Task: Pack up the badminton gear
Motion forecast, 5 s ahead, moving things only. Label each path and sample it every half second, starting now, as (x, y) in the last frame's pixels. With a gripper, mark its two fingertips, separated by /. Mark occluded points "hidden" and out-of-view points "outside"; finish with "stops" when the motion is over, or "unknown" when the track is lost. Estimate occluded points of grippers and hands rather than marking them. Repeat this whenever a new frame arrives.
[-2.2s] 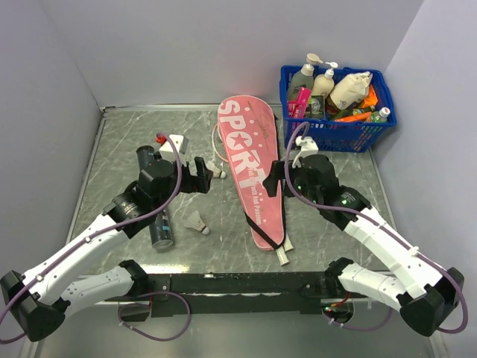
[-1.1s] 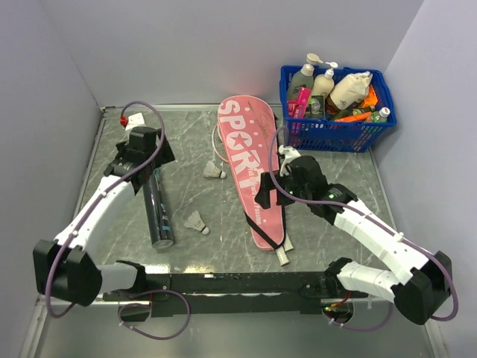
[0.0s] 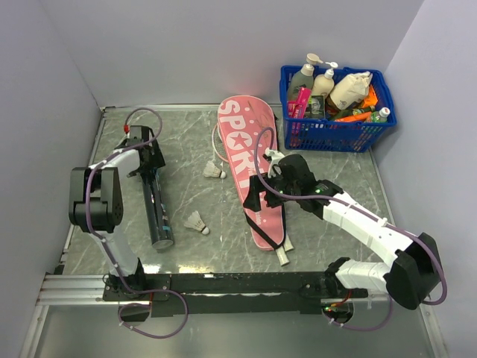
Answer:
black shuttlecock tube: (154, 198) (155, 198) (158, 195) (168, 196) (177, 208) (187, 220) (193, 228) stops
clear plastic tube lid: (162, 244) (163, 244) (162, 245) (170, 239) (195, 224) (220, 209) (235, 199) (234, 198) (233, 198) (235, 195) (247, 180)
robot's left gripper: (136, 174)/(158, 167) (143, 173)/(159, 169) (149, 167)/(166, 164) (170, 149)/(190, 153) (201, 180)/(215, 197) (220, 205)/(227, 227) stops
robot's right gripper: (244, 205)/(263, 198) (242, 206)/(261, 200) (243, 207)/(262, 201) (258, 190)/(279, 182) (268, 207)/(283, 190) (250, 202)/(258, 186) (232, 210)/(236, 198) (227, 207)/(229, 203) (226, 205)/(226, 205) (234, 199)/(234, 199) (252, 175)/(252, 175)

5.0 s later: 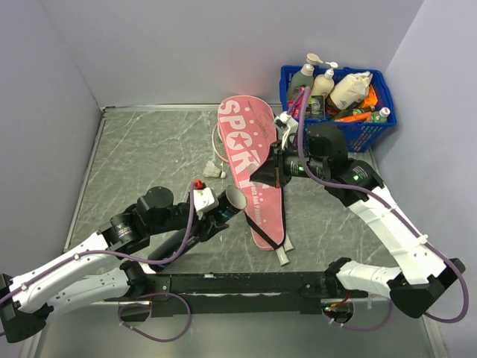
black shuttlecock tube: (195, 229) (195, 227) (194, 226) (193, 224) (181, 215) (173, 206) stops
clear plastic tube lid: (247, 180) (268, 187) (288, 195) (306, 201) (306, 201) hidden hidden (306, 201) stops
robot's left gripper: (220, 204)/(229, 225) (219, 202)/(227, 223) (214, 198)/(225, 218) (212, 196)/(223, 216) (193, 182)/(208, 200) (176, 172)/(194, 187) stops
robot's right gripper: (251, 176)/(251, 176) (292, 181)/(292, 181) (302, 195)/(302, 195) (297, 186)/(307, 190) (238, 149)/(253, 151) (203, 161)/(220, 159) (200, 162)/(216, 157) (197, 164)/(213, 158) (201, 165)/(216, 160) (207, 168)/(215, 165) (211, 166)/(213, 166)

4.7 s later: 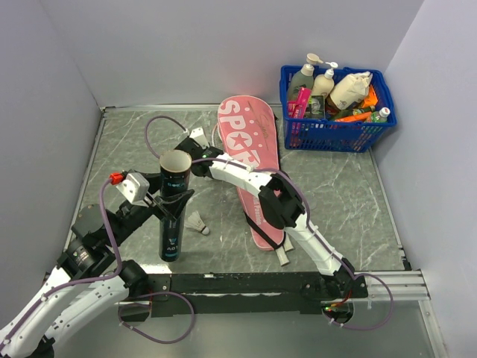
black shuttlecock tube: (173, 206) (173, 206) (176, 207) (186, 212) (196, 223) (199, 227) (198, 230) (198, 229) (197, 228) (184, 218) (160, 205)
white shuttlecock: hidden hidden hidden (244, 150) (261, 171) (248, 184) (228, 197) (224, 198) (222, 198) (198, 184) (157, 160)
robot's left gripper: (176, 172)/(193, 188) (177, 172)/(194, 187) (180, 172)/(196, 188) (199, 178)/(213, 195) (217, 195)/(226, 214) (221, 202)/(228, 223) (218, 204)/(224, 226) (216, 206)/(222, 229) (216, 203)/(222, 226) (198, 190)/(210, 211) (157, 170)/(178, 181)
robot's right gripper: (209, 167)/(214, 165) (215, 166)/(215, 166) (224, 148)/(224, 148) (251, 143)/(251, 143) (264, 160)/(264, 160) (244, 172)/(244, 172) (226, 187)/(226, 187) (218, 201)/(222, 197) (238, 188)/(248, 181) (235, 182)/(249, 177) (203, 196)/(221, 191)

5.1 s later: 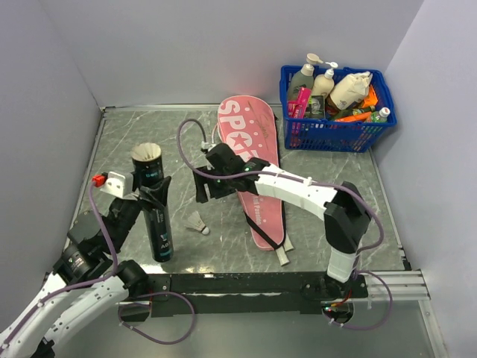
black shuttlecock tube: (154, 202) (148, 201) (145, 200) (145, 200) (147, 200) (149, 198) (162, 205) (175, 211) (188, 218) (200, 231) (200, 232)
white shuttlecock: (147, 154) (131, 152) (125, 151) (125, 151) (128, 151) (131, 150) (159, 158) (186, 165) (213, 173) (236, 198) hidden
white shuttlecock: (197, 223) (197, 223) (197, 223) (198, 224) (207, 230) (208, 231) (225, 210) (242, 190) (259, 169) (262, 185) (243, 196)
robot's left gripper: (148, 168)/(170, 175) (135, 167)/(158, 171) (130, 166)/(154, 169) (131, 166)/(154, 169) (133, 166)/(156, 170) (136, 165)/(159, 169) (141, 165)/(163, 169) (170, 165)/(190, 175) (205, 185)/(216, 201) (225, 207)/(231, 227) (225, 210)/(230, 230)
robot's right gripper: (197, 200)/(214, 195) (175, 204)/(186, 193) (181, 222)/(188, 212) (184, 227)/(189, 216) (198, 233)/(203, 224) (202, 224)/(202, 224) (207, 227)/(207, 227) (220, 175)/(220, 175) (258, 165)/(258, 165) (264, 185)/(264, 185) (246, 192)/(246, 192)

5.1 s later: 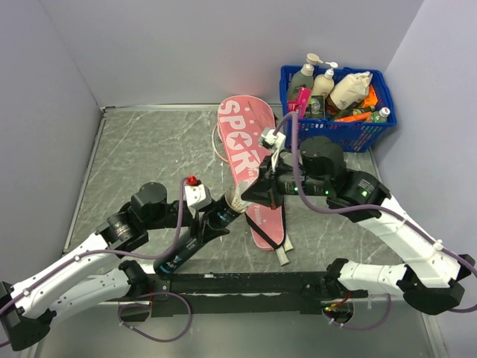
black shuttlecock tube: (200, 232) (196, 233) (191, 236) (189, 236) (193, 234) (197, 232) (197, 232) (198, 232) (200, 233) (203, 233) (211, 240)
clear plastic tube lid: (306, 201) (306, 201) hidden hidden hidden (306, 201) (306, 201) (303, 197) (299, 191) (295, 185) (287, 189)
white shuttlecock: (238, 198) (232, 201) hidden hidden hidden (227, 200) (226, 200) (228, 200) (234, 201) (240, 202) (258, 213)
robot's left gripper: (224, 209)/(229, 230) (222, 210)/(227, 232) (215, 212)/(221, 233) (214, 212)/(220, 233) (220, 208)/(226, 230) (220, 207)/(226, 229) (218, 207)/(224, 229) (218, 207)/(224, 229) (218, 207)/(224, 229) (225, 210)/(230, 231) (244, 217)/(249, 238)
robot's right gripper: (241, 196)/(241, 196) (218, 210)/(218, 210) (205, 214)/(205, 214) (213, 212)/(219, 203) (256, 162)/(272, 160) (294, 193)/(310, 196) (292, 199)/(303, 202) (295, 199)/(299, 201) (296, 201)/(296, 201) (294, 182)/(294, 182) (291, 183)/(291, 183)

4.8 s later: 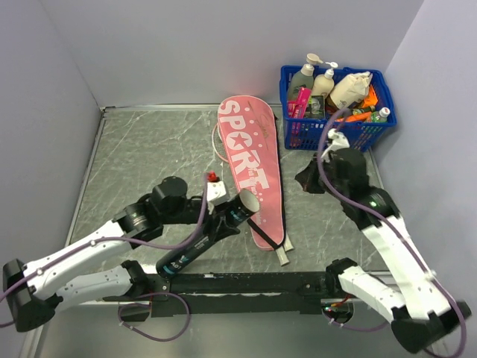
black shuttlecock tube: (207, 233) (211, 245) (203, 250) stops
clear plastic tube lid: (293, 180) (281, 200) (269, 225) (257, 227) (256, 226) (255, 226) (255, 225) (255, 225) (255, 225) (257, 227) (259, 227)
white shuttlecock: (247, 201) (262, 222) (255, 226) stops
robot's left gripper: (234, 211)/(240, 231) (246, 227)/(250, 249) (237, 226)/(241, 249) stops
robot's right gripper: (296, 176)/(296, 176) (284, 197)/(284, 197) (269, 227)/(269, 227) (259, 228)/(259, 228) (255, 228)/(255, 228) (254, 232)/(254, 232) (252, 233)/(252, 233) (247, 237)/(249, 232) (247, 237)/(249, 232) (263, 228)/(267, 222) (265, 223)/(270, 218)

